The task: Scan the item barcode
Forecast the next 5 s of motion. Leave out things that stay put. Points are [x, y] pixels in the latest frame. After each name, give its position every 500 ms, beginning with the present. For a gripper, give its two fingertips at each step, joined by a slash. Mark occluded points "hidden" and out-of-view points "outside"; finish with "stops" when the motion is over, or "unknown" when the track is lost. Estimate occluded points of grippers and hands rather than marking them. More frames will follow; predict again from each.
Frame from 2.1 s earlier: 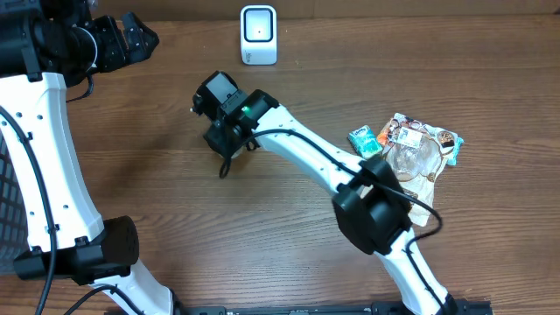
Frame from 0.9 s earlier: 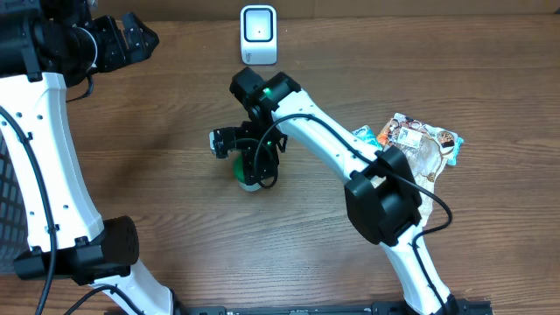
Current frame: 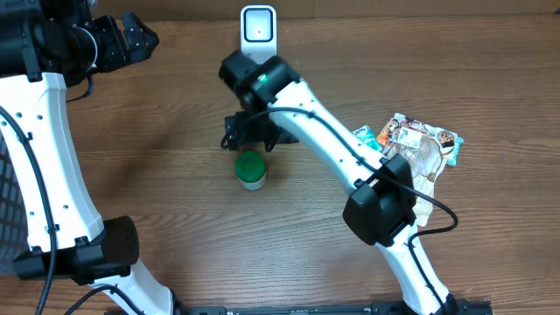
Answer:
small jar with green lid: [250, 171] [252, 165] [254, 160] [263, 158] [273, 157] [275, 157] [275, 157] [275, 157] [274, 131] [272, 87] [254, 75]
robot's right gripper: [241, 148]/[283, 143] [243, 164]/[276, 164] [245, 165]/[264, 154] [249, 169]/[250, 149] [269, 171]/[268, 139] [250, 141]/[279, 117] [260, 157]/[297, 152] [267, 156]/[290, 151] [236, 141]/[254, 130] [280, 77]/[283, 69] [262, 81]/[271, 69]

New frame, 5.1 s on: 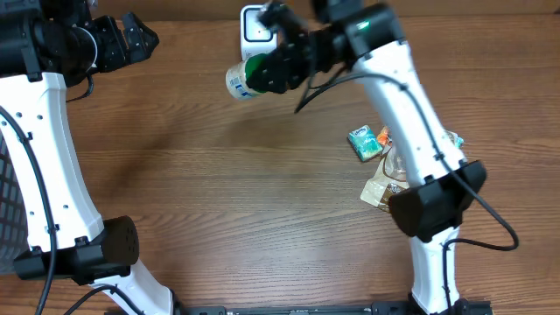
small jar with green lid: [248, 77] hidden [259, 14] [258, 13] [273, 36] [304, 81] [334, 125] [347, 143] stops
robot's right gripper: [253, 81]/[268, 67] [257, 5]/outside [266, 20]/outside [262, 24]/[264, 2] [226, 66]/[239, 46] [300, 139]/[320, 129] [329, 143]/[368, 133] [329, 97]/[376, 87] [353, 105]/[405, 96] [382, 36]/[439, 28] [408, 114]/[467, 99]

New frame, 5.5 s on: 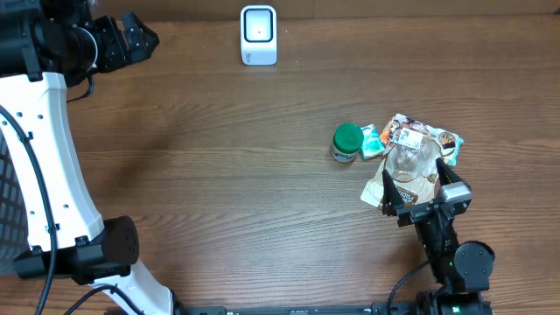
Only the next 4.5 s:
robot's left gripper: [99, 62]/[147, 43] [99, 62]/[147, 43] [100, 62]/[147, 43] [105, 97]/[167, 92] [120, 152]/[179, 159] [127, 179]/[179, 182] [135, 182]/[185, 187] stops
robot's right gripper: [386, 173]/[433, 161] [379, 186]/[423, 171] stops

